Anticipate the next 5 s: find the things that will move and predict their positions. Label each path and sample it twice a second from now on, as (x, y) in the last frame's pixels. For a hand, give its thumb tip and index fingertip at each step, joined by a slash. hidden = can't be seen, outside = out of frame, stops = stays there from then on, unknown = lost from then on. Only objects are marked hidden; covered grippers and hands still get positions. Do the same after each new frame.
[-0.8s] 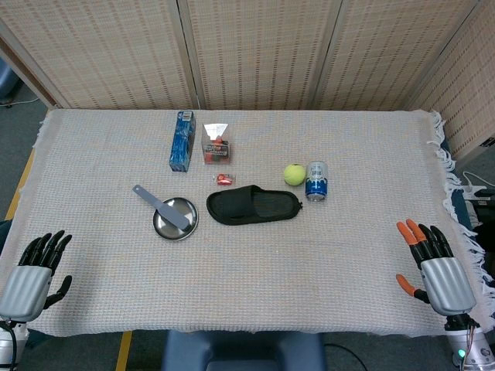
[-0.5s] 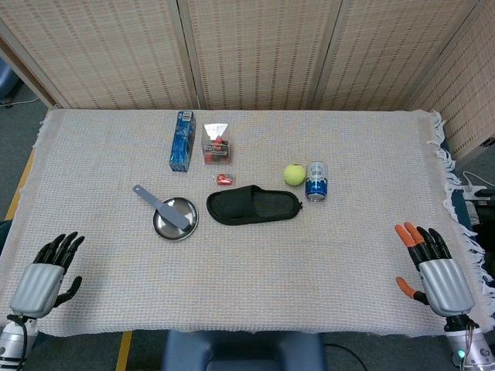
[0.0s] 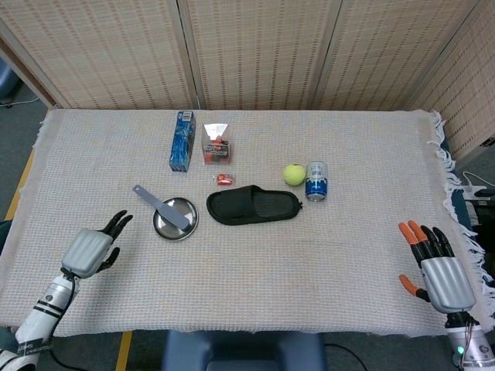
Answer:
gray shoe brush: (161, 207) (161, 207) (158, 210) (157, 212) (156, 212) (155, 213) (155, 214) (158, 212) (171, 205) (183, 202) (200, 204)
left robot hand: (118, 248)/(131, 216) (159, 227)/(173, 200) (156, 222)/(168, 198) (160, 224)/(173, 196) (168, 222)/(177, 199) (167, 221)/(175, 201) (166, 221)/(173, 202) (169, 220)/(176, 199) (181, 214)/(187, 191) (194, 211)/(199, 188) (209, 213)/(215, 191)
right robot hand: (401, 276)/(400, 224) (401, 275)/(399, 224) (400, 277)/(398, 225) (398, 280)/(395, 228) (399, 282)/(395, 230) (400, 283)/(395, 231) (399, 283)/(394, 231) (380, 266)/(371, 221) (329, 242)/(313, 209) (298, 232)/(278, 207) (293, 233)/(274, 209)

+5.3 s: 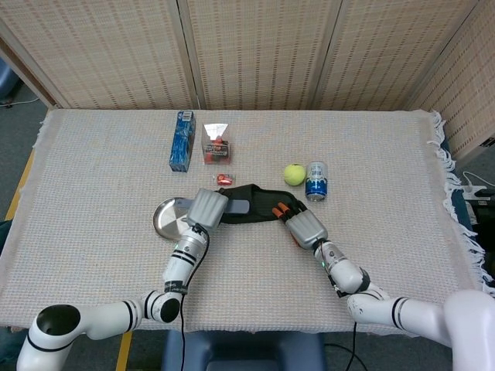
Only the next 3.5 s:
gray shoe brush: (213, 205) (209, 201) (209, 202) (211, 204) (202, 206) (172, 213) (156, 217) (156, 210)
left robot hand: (221, 214)/(227, 194) (218, 210)/(224, 191) (218, 211)/(224, 191) (221, 213)/(227, 193) (213, 215)/(218, 194) (188, 222)/(191, 201) (172, 226)/(176, 205) (175, 221)/(176, 196)
right robot hand: (292, 233)/(273, 209) (292, 233)/(273, 209) (293, 234)/(274, 210) (293, 234)/(274, 208) (294, 231)/(273, 199) (305, 222)/(284, 182) (309, 226)/(287, 185) (315, 225)/(295, 183)

